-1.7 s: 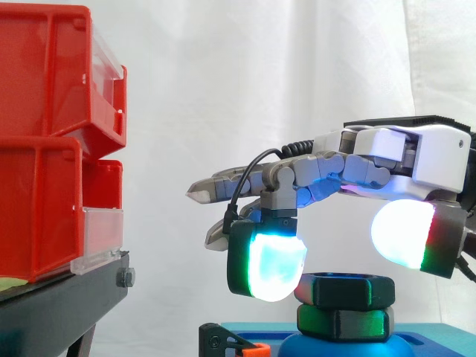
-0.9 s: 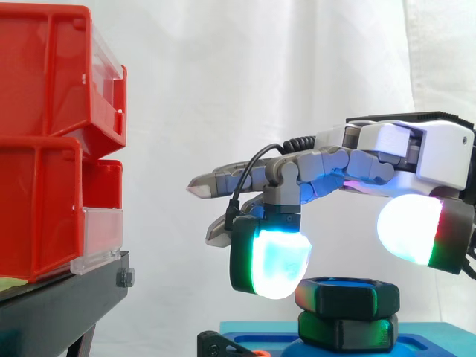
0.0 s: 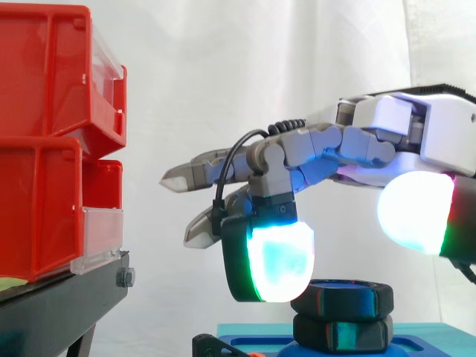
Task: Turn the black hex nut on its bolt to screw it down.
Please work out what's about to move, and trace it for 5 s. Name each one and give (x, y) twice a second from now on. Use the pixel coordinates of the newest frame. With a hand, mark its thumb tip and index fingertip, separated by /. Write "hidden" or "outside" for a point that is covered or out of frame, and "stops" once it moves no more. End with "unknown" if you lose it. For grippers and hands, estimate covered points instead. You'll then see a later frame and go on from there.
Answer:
robot hand with glowing fingertips: (391, 217)/(289, 289) (381, 255)/(286, 293) (371, 294)/(283, 298) (377, 315)/(284, 302) (387, 308)/(286, 300) (399, 285)/(289, 296) (408, 268)/(292, 293) (409, 280)/(296, 302) (396, 297)/(293, 305) (384, 314)/(291, 306) (382, 322)/(291, 306)

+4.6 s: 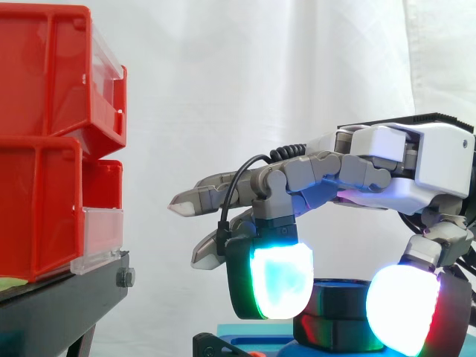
robot hand with glowing fingertips: (382, 317)/(291, 306) (383, 323)/(291, 306) (384, 329)/(291, 307) (383, 289)/(288, 284) (382, 248)/(286, 261) (401, 182)/(306, 214) (468, 65)/(405, 104) (475, 81)/(463, 100) (475, 196)/(475, 202) (475, 194)/(475, 196) (475, 193)/(475, 195)

